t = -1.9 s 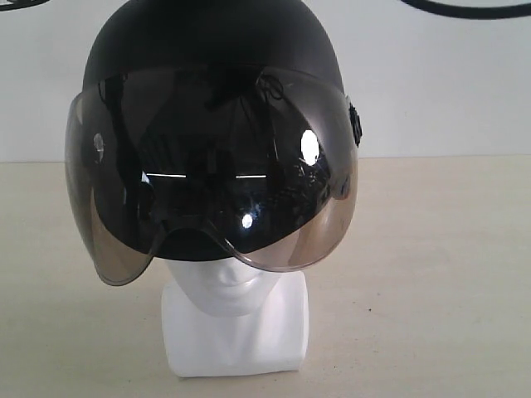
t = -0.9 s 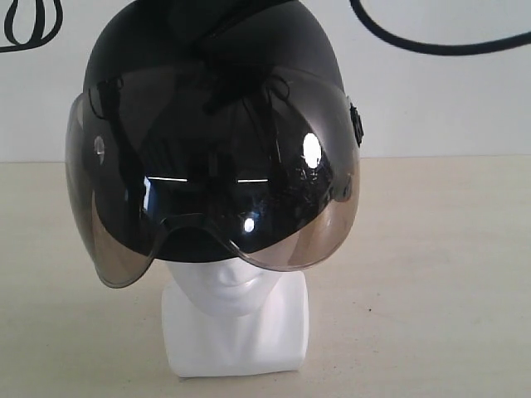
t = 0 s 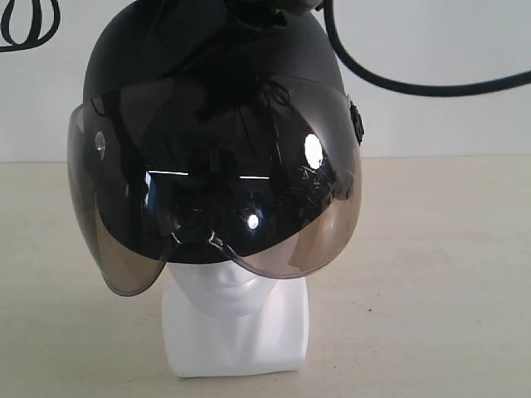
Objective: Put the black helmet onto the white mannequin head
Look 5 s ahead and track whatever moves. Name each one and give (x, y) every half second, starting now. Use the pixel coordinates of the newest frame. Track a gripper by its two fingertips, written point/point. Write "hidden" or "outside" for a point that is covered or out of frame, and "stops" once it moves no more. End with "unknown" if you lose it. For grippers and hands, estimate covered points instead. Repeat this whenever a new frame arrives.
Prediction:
black helmet with tinted visor: (215, 143) (216, 147) (217, 153) stops
right gripper: (173, 75)/(159, 43) (186, 88)/(173, 56) (208, 135)/(199, 91) (244, 153)/(229, 126) outside outside outside outside outside outside outside

